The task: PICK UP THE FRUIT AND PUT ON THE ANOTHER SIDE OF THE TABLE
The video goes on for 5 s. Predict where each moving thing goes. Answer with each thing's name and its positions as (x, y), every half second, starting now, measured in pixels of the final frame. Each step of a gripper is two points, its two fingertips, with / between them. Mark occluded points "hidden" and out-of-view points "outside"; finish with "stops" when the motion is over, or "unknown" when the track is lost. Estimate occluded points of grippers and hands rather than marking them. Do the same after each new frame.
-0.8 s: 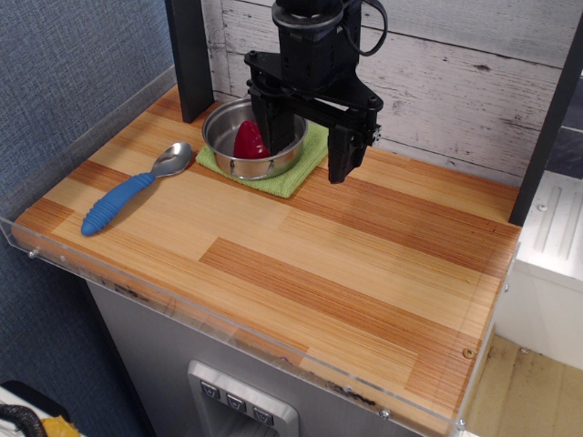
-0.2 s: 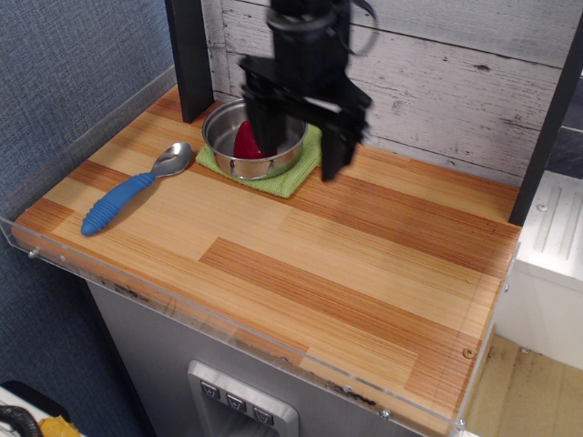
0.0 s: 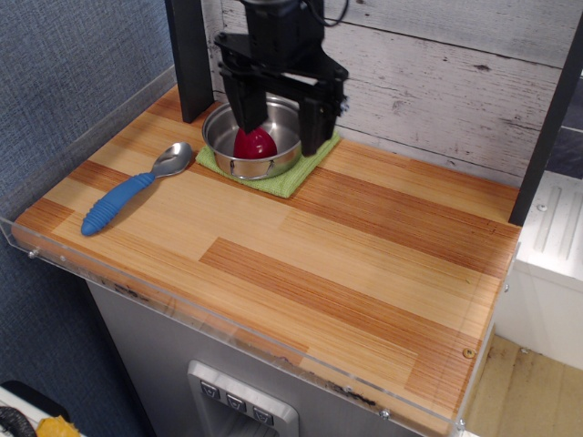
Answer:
red toy fruit: (254, 144) (254, 144) (254, 144) (246, 144) (243, 119) (284, 96) (342, 133) (398, 183) (424, 218) (404, 226) (401, 228)
black robot gripper: (251, 131)/(309, 154) (230, 122)/(285, 142) (217, 136)/(268, 153) (216, 149)/(264, 161) (219, 124)/(264, 136) (257, 101)/(306, 115) (313, 138)/(367, 154) (368, 190)/(426, 204) (393, 224)/(452, 238) (377, 233)/(435, 245) (359, 198)/(425, 210)

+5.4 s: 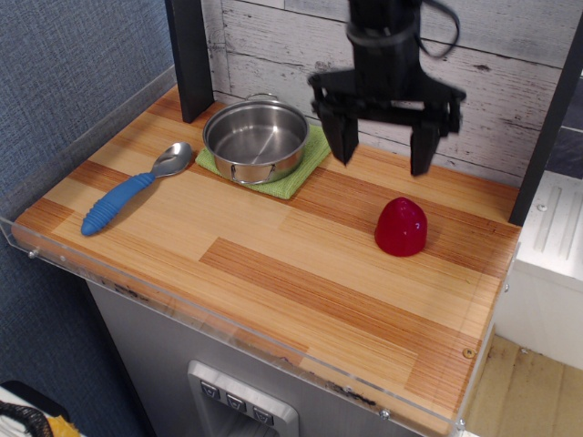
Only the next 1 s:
black robot gripper: (344, 162)/(418, 174) (285, 186)/(357, 206) (250, 200)/(321, 225)

